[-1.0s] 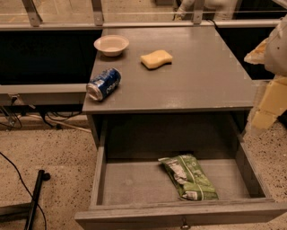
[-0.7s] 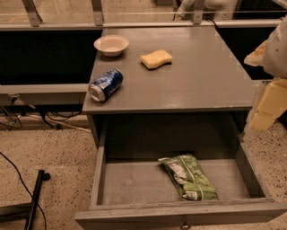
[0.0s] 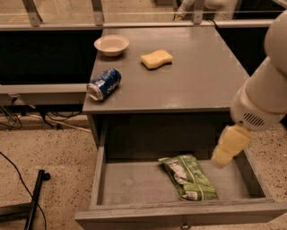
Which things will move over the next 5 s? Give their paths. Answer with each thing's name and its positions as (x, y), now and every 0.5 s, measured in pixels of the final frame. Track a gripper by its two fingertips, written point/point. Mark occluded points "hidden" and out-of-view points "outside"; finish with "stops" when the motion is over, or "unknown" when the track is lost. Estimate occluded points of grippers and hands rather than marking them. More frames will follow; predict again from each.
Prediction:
green chip bag: (189, 178) (189, 178) (189, 178) (189, 178) (188, 179) (187, 180) (186, 182) (188, 171) (189, 161) (203, 148) (216, 136)
robot gripper with yellow fingers: (216, 165)/(236, 109) (189, 186)/(211, 140) (168, 194)/(191, 154) (159, 188)/(184, 153) (158, 183)/(179, 157) (162, 179)/(174, 163) (165, 174)/(170, 170) (173, 158)/(176, 153) (180, 141)/(182, 137) (195, 128)/(198, 123) (211, 116)/(213, 110)

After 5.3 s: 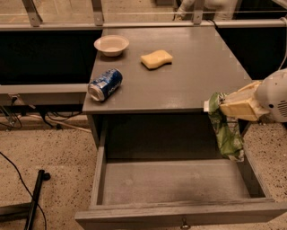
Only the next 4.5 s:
green chip bag: (226, 127) (218, 108) (210, 90) (213, 77) (218, 74) (218, 77) (217, 81) (215, 83) stops
robot gripper with yellow fingers: (221, 107)/(223, 101) (212, 89)/(215, 84) (204, 71)/(206, 66) (208, 55)/(211, 51) (212, 53)/(214, 49) (207, 59)/(210, 55) (203, 65)/(205, 61) (196, 75)/(209, 53) (193, 82)/(215, 45) (191, 86)/(220, 40)

